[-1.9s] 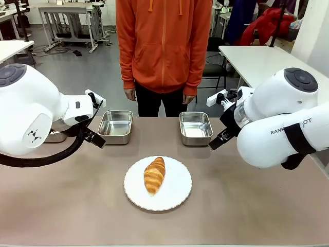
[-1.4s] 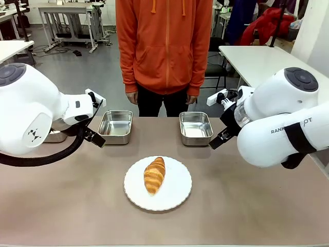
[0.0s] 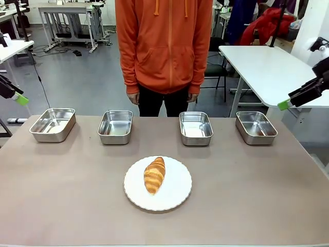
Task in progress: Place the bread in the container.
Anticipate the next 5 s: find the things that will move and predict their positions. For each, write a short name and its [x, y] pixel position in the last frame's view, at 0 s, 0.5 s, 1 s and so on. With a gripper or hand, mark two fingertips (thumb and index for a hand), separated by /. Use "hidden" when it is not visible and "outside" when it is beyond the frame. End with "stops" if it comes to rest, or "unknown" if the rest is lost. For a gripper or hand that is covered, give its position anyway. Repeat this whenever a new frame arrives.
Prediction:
hand on the right: [188, 100]/[189, 102] [188, 100]/[189, 102] [189, 101]/[190, 103] [188, 102]/[189, 104] [188, 101]/[189, 103] [188, 100]/[189, 102] [188, 100]/[188, 102] [187, 100]/[188, 102] [187, 100]/[187, 102] [189, 101]/[190, 103] [227, 106]/[237, 109]
robot's left gripper: [17, 103]/[14, 94] [12, 95]/[6, 86] outside outside outside stops
robot's right gripper: [290, 98]/[280, 106] [298, 88]/[287, 96] [317, 71]/[307, 76] stops

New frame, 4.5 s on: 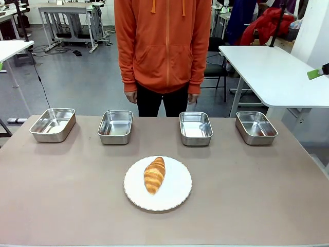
hand on the left: [136, 101]/[135, 103] [143, 100]/[142, 102] [152, 101]/[152, 103] [152, 102]/[151, 104] [145, 102]/[145, 104] [137, 101]/[137, 103] [136, 101]/[135, 103] [137, 100]/[137, 103] stops
hand on the right: [189, 101]/[190, 103] [227, 106]/[237, 109] [239, 109]/[249, 112] stops
robot's right gripper: [318, 72]/[309, 75] [318, 72]/[309, 75] [318, 73]/[309, 75] [318, 73]/[309, 75] [295, 70]/[283, 70] [241, 96]/[217, 94] [205, 128]/[179, 121] [211, 124]/[184, 117] [183, 142]/[155, 134] [166, 159]/[139, 152] [164, 168]/[137, 163]

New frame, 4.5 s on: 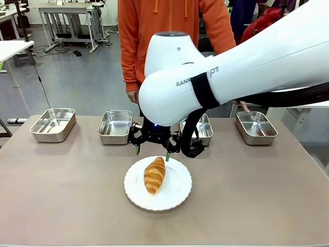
golden croissant: [155, 175] [155, 175] [155, 175] [155, 175] [155, 176] [155, 176] [155, 175] [160, 160] [189, 129] [222, 112] [228, 113]
robot's right gripper: [166, 159]/[139, 152] [164, 168]/[137, 163] [166, 173]/[139, 169] [167, 177]/[141, 174] [166, 181]/[142, 178] [161, 182]/[148, 180] [162, 182]/[147, 180] [164, 167]/[148, 165] [196, 130]/[179, 129] [238, 116]/[223, 116] [234, 116]/[218, 117]

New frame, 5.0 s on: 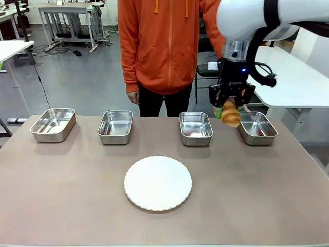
golden croissant: [228, 113] [243, 113] [258, 113] [257, 117] [256, 120] [254, 123] [252, 128] stops
hand on the right: [237, 105]/[250, 112] [237, 105]/[250, 112] [237, 105]/[249, 112] [237, 105]/[249, 112] [237, 105]/[249, 112] [237, 105]/[249, 111] [237, 105]/[248, 111] [228, 104]/[238, 109] [207, 100]/[212, 104] [190, 98]/[191, 100] [190, 101]/[190, 103]
robot's right gripper: [234, 116]/[218, 117] [262, 111]/[248, 112] [262, 114]/[250, 115] [261, 117]/[250, 118] [260, 121]/[249, 122] [263, 118]/[247, 120] [266, 118]/[247, 120] [265, 118]/[247, 120] [265, 115]/[247, 117] [265, 107]/[243, 107] [257, 122]/[233, 123]

